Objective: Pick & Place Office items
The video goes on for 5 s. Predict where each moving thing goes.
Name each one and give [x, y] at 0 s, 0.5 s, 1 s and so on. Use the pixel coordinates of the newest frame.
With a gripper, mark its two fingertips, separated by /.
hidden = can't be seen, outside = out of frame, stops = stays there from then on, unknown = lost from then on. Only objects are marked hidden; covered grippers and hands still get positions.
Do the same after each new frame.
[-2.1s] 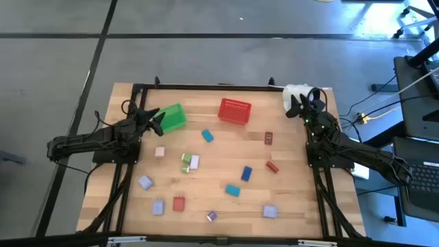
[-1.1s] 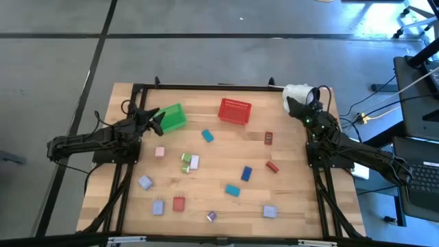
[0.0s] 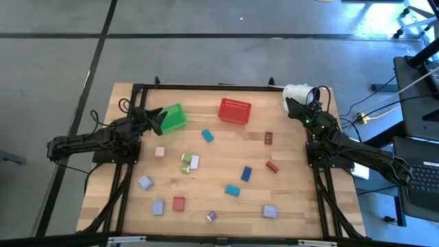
robot's left gripper: [164, 109]/[168, 113] [170, 113]/[171, 118] [176, 114]/[177, 119] [193, 117]/[196, 126] [199, 133]/[202, 141] [163, 147]/[172, 151] [152, 151]/[164, 151] [156, 154]/[167, 153] [169, 144]/[177, 144] [202, 100]/[209, 104] [220, 90]/[225, 97]

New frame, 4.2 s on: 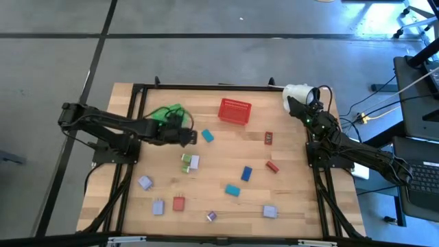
pink charger plug: hidden hidden hidden [236, 96] [240, 100] [241, 104] [242, 105] [242, 105] [244, 105] [244, 107] [240, 113]
robot's left gripper: [186, 128]/[193, 130] [208, 90]/[215, 96] [227, 93]/[232, 100] [238, 92]/[242, 100] [239, 95]/[244, 103] [239, 100]/[243, 108] [241, 103]/[245, 111] [241, 102]/[245, 110] [240, 101]/[245, 111] [229, 103]/[236, 113] [213, 91]/[223, 100]
robot's right gripper: [288, 96]/[291, 98] [289, 95]/[291, 98] [288, 95]/[288, 98] [277, 90]/[283, 87] [256, 95]/[265, 91] [240, 102]/[247, 98] [236, 107]/[242, 104] [238, 106]/[240, 105] [240, 106]/[242, 105] [242, 106]/[245, 105] [238, 112]/[241, 111]

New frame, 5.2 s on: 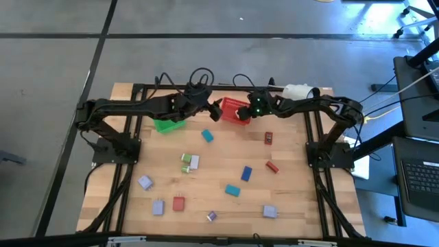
teal eraser: [207, 135] [207, 135] [207, 135] [207, 135] hidden [213, 138] [211, 139] [211, 140] [211, 140] [223, 121] [222, 101]
robot's left gripper: [212, 90]/[222, 99] [212, 90]/[222, 99] [210, 103]/[217, 113] [211, 127]/[206, 138] [214, 128]/[208, 137] [217, 129]/[215, 140] [214, 134]/[212, 144] [213, 137]/[211, 146] [212, 139]/[211, 145] [226, 122]/[226, 128] [228, 92]/[231, 100]
robot's right gripper: [238, 113]/[241, 112] [234, 110]/[240, 108] [237, 100]/[243, 97] [246, 94]/[251, 89] [246, 102]/[252, 98] stops

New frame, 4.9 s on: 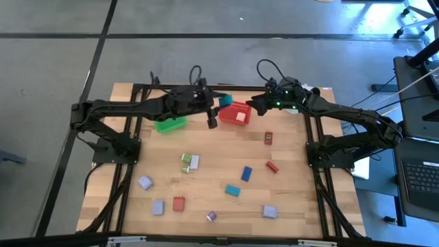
teal eraser: [226, 101] [207, 99] hidden [176, 111] [174, 117] [172, 122] stops
red eraser with dark label: [268, 138] [268, 138] [268, 138] [268, 138] [268, 138] [268, 138] [268, 138] hidden hidden hidden [223, 97]
robot's left gripper: [228, 95]/[230, 103] [205, 97]/[210, 101] [175, 116]/[180, 120] [174, 114]/[180, 117] [170, 115]/[176, 119] [174, 102]/[181, 109] [179, 88]/[186, 95] [179, 87]/[186, 94] [179, 87]/[186, 94] [179, 87]/[186, 94] [203, 95]/[206, 104]
robot's right gripper: [246, 102]/[251, 98] [246, 101]/[252, 97] [247, 97]/[254, 94] [248, 96]/[255, 93] [249, 98]/[257, 97] [258, 120]/[268, 120] [260, 133]/[272, 132] [262, 138]/[273, 137] [263, 139]/[268, 138] [253, 130]/[256, 129] [226, 103]/[228, 101]

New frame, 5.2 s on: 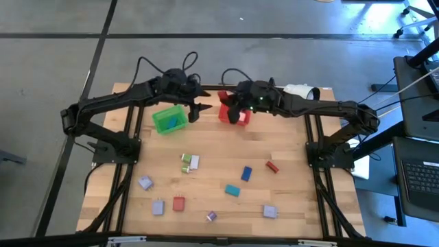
red eraser with dark label: [223, 97] [220, 100] [218, 101] [217, 101] [214, 100] hidden hidden hidden [163, 120] stops
robot's left gripper: [210, 96]/[212, 106] [219, 95]/[220, 105] [221, 98]/[221, 104] [220, 100]/[220, 103] [217, 99]/[217, 101] [179, 112]/[180, 114] [166, 117]/[167, 119] [166, 117]/[169, 120] [174, 99]/[179, 104] [180, 94]/[185, 99] [181, 94]/[186, 99]
robot's right gripper: [221, 100]/[222, 98] [217, 103]/[218, 100] [216, 103]/[216, 100] [216, 106]/[218, 98] [231, 114]/[235, 100] [233, 115]/[237, 103] [231, 114]/[236, 102] [234, 115]/[239, 103] [260, 129]/[268, 119] [264, 158]/[271, 149] [263, 165]/[271, 157]

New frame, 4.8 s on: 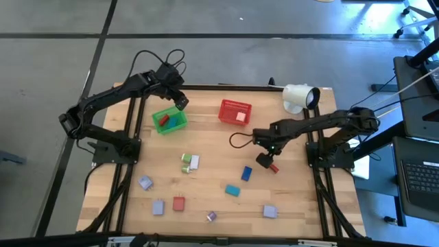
red eraser: [272, 167] [272, 167] hidden hidden [224, 94] [223, 96] [221, 97] [220, 98] [220, 100] [218, 98] [190, 110]
robot's left gripper: [181, 94]/[186, 98] [181, 94]/[186, 99] [181, 94]/[186, 99] [181, 94]/[186, 99] [201, 98]/[203, 104] [218, 95]/[219, 104] [225, 98]/[224, 108] [225, 101]/[225, 106] [225, 104]/[225, 107] [223, 102]/[223, 105] [189, 115]/[190, 117]
robot's right gripper: [266, 162]/[273, 154] [264, 166]/[271, 158] [267, 164]/[269, 163] [256, 151]/[258, 149] [227, 95]/[229, 93] [221, 91]/[222, 88] [220, 94]/[220, 90] [219, 96]/[219, 92] [218, 98]/[219, 93] [226, 99]/[228, 86] [247, 113]/[251, 102]

